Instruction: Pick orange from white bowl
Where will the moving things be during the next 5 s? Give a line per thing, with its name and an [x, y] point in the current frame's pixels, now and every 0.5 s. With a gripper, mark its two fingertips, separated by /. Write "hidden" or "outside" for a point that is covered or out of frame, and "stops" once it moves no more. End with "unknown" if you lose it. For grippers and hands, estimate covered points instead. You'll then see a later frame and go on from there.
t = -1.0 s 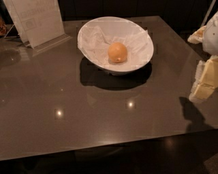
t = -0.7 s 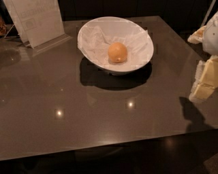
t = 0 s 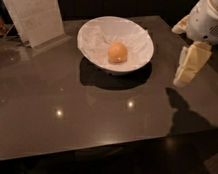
robot gripper: [177, 84]/[173, 31] [163, 68]/[158, 20] [155, 59]/[151, 14] [142, 58]/[137, 19] [128, 57]/[123, 24] [127, 58]/[124, 29] [127, 60]/[125, 34] [126, 61]/[126, 37] [127, 63]/[126, 35] [122, 64]/[122, 38] [119, 65]/[120, 41]

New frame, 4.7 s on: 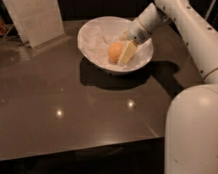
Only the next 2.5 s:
orange: [118, 52] [117, 53] [117, 54] [116, 55] [117, 51] [117, 45]
robot gripper: [120, 64]/[120, 39] [119, 65]/[120, 43] [117, 66]/[119, 47] [116, 66]/[119, 49] [117, 63]/[119, 46] [117, 58]/[119, 39]

